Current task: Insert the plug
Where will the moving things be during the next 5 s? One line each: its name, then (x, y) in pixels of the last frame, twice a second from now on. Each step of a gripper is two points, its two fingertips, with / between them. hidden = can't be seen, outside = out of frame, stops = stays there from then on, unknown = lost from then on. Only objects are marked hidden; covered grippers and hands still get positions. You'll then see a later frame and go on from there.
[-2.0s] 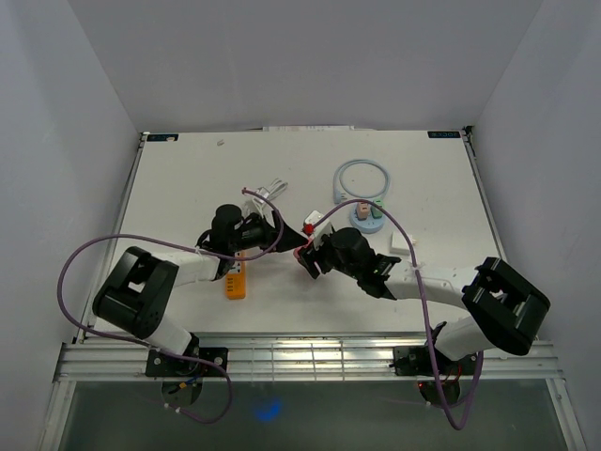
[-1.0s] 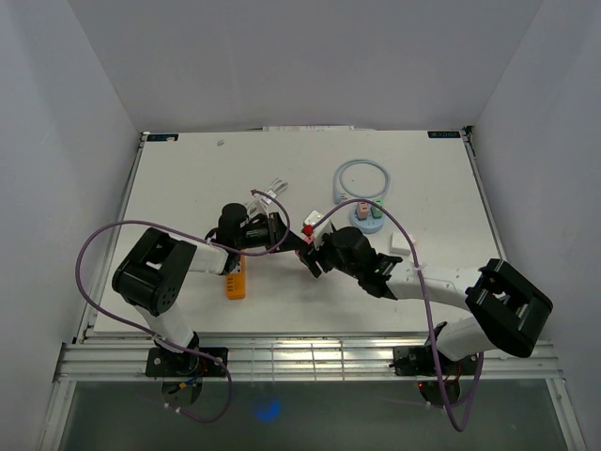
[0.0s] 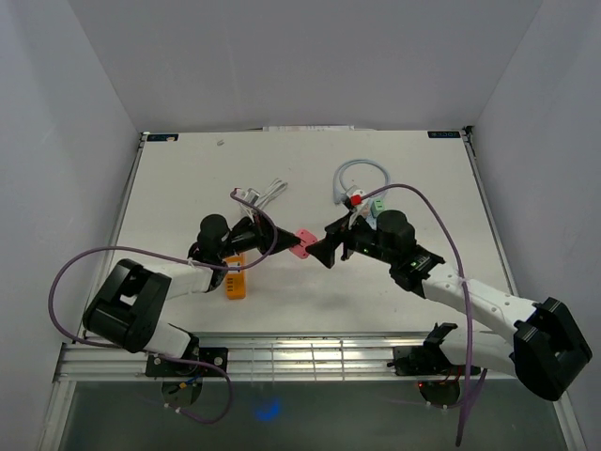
pink plug adapter: (303, 243) (303, 243) (302, 246) (301, 248) (299, 239) (301, 241) (306, 251) (315, 253) (318, 254) (309, 239) (302, 246)
orange power strip: (235, 270) (235, 270) (235, 270) (235, 270) (235, 270) (235, 270) (236, 270) (253, 276) (297, 275) stops
robot's left gripper: (299, 239)/(300, 239) (299, 238)/(299, 240) (299, 241)/(299, 242) (295, 235)/(299, 245) (260, 219)/(278, 218) (226, 231)/(248, 218) (218, 242)/(239, 226) (248, 252)/(267, 237) (268, 256)/(287, 240) (236, 241)/(253, 224) (239, 230)/(259, 215)
robot's right gripper: (306, 247)/(324, 228) (306, 252)/(314, 238) (302, 250)/(305, 242) (303, 250)/(304, 246) (303, 244)/(305, 242) (305, 242)/(309, 241) (304, 248)/(308, 248) (315, 253)/(320, 253) (314, 252)/(319, 252) (307, 237)/(312, 236) (302, 246)/(306, 245)

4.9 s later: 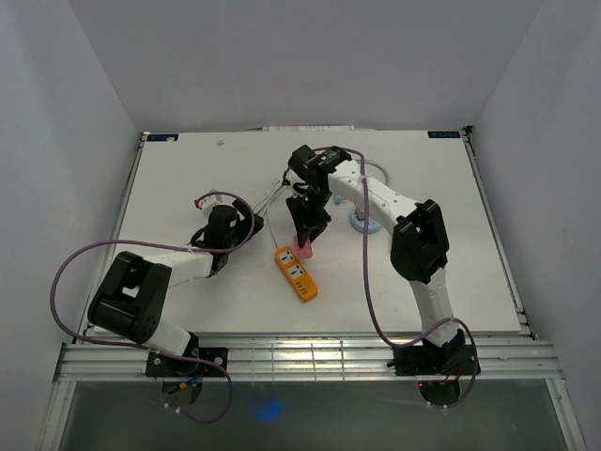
pink plug adapter: (302, 246) (302, 243) (304, 246) (317, 257) (319, 258) (311, 265) (314, 263) (317, 265) (316, 264) (314, 258) (314, 259)
orange power strip: (296, 273) (296, 273) (298, 275) (312, 285) stops
robot's left gripper: (241, 233)/(260, 218) (228, 208)/(249, 193) (253, 206)/(270, 197) (287, 214)/(304, 209) (256, 215)/(276, 203) (246, 227)/(266, 216) (251, 229)/(270, 221) (252, 228)/(271, 221) stops
robot's right gripper: (301, 246)/(306, 245) (300, 243)/(305, 242) (300, 244)/(304, 242) (314, 257)/(319, 256) (317, 259)/(322, 257) (308, 264)/(313, 263) (310, 263)/(315, 261) (314, 263)/(319, 262) (312, 263)/(317, 261) (302, 256)/(315, 252) (305, 258)/(316, 255)

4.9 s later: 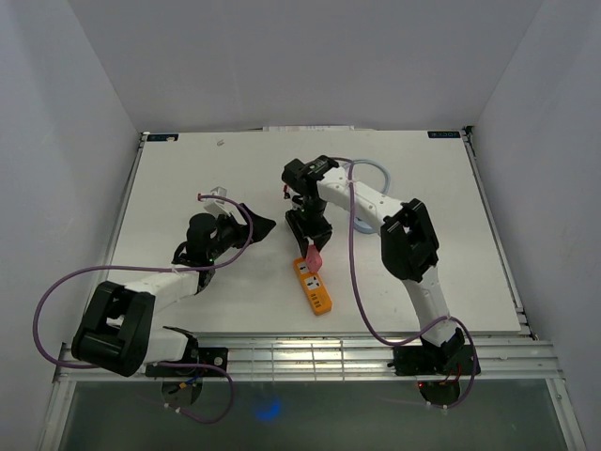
robot's right gripper: (304, 257)/(315, 254) (308, 260)/(320, 257) (308, 259)/(321, 256) (308, 260)/(318, 258) (312, 262)/(317, 260) (316, 265)/(322, 263) (316, 265)/(321, 263) (315, 265)/(321, 263) (302, 256)/(323, 249) (327, 243)/(357, 237) (381, 241)/(413, 244)

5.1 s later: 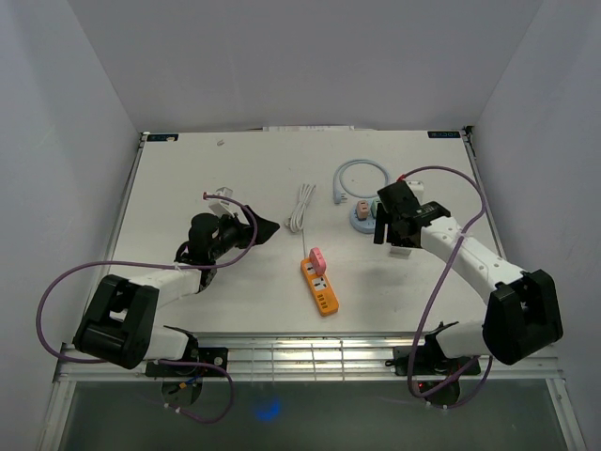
white plug adapter: (401, 244) (401, 244) (401, 244) (396, 240) (385, 229) (375, 235) (372, 235) (369, 236) (367, 236) (360, 236) (336, 245)
robot's left gripper: (260, 228)/(278, 225) (262, 227)/(280, 225) (262, 226)/(280, 224) (285, 233)/(302, 238) (325, 209)/(342, 216) (345, 214)/(367, 218) (354, 222)/(378, 226) (360, 227)/(381, 230) (373, 231)/(381, 233) (362, 230)/(371, 232) (337, 230)/(346, 235)
robot's right gripper: (385, 240)/(416, 243) (389, 239)/(418, 244) (387, 245)/(409, 249) (386, 242)/(405, 246) (375, 234)/(393, 232) (367, 239)/(384, 235) (363, 242)/(380, 237) (363, 242)/(380, 237) (362, 243)/(379, 238) (359, 240)/(384, 233) (375, 234)/(403, 232)

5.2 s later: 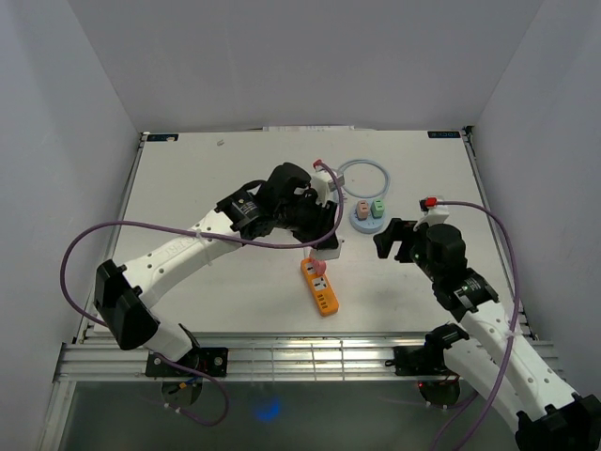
white plug adapter: (326, 249) (308, 270) (306, 278) (310, 274) (323, 267) (327, 258) (319, 246) (318, 242) (320, 245) (323, 246) (327, 243)
robot's left gripper: (329, 239)/(337, 244) (316, 261)/(323, 270) (309, 271)/(316, 281) (312, 270)/(318, 280) (322, 264)/(328, 274) (329, 246)/(337, 253) (324, 239)/(332, 246) (321, 235)/(329, 240) (323, 239)/(331, 245) (328, 240)/(335, 246) (330, 235)/(340, 242)
robot's right gripper: (375, 236)/(403, 236) (372, 240)/(400, 239) (370, 245)/(398, 244) (367, 249)/(395, 247) (359, 269)/(379, 264) (351, 274)/(369, 256) (332, 265)/(349, 239) (319, 266)/(335, 236) (316, 264)/(333, 234) (316, 255)/(329, 233) (318, 250)/(333, 229)

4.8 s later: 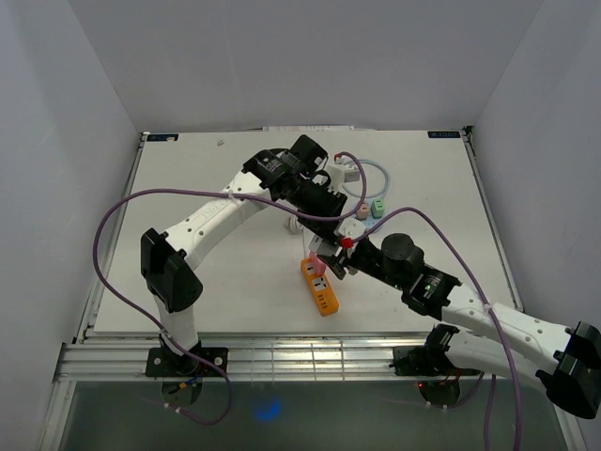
white plug adapter: (324, 244) (332, 241) (337, 239) (338, 239) (338, 239) (335, 239) stops
robot's left gripper: (330, 238)/(337, 244) (327, 226)/(347, 240) (329, 230)/(344, 241) (333, 230)/(344, 238) (335, 231)/(342, 236) (333, 238)/(341, 242) stops
robot's right gripper: (318, 253)/(332, 231) (323, 251)/(340, 233) (327, 248)/(345, 231) (328, 247)/(345, 230) (328, 247)/(345, 231) (321, 245)/(346, 222) (318, 244)/(343, 222) (322, 241)/(339, 226) stops

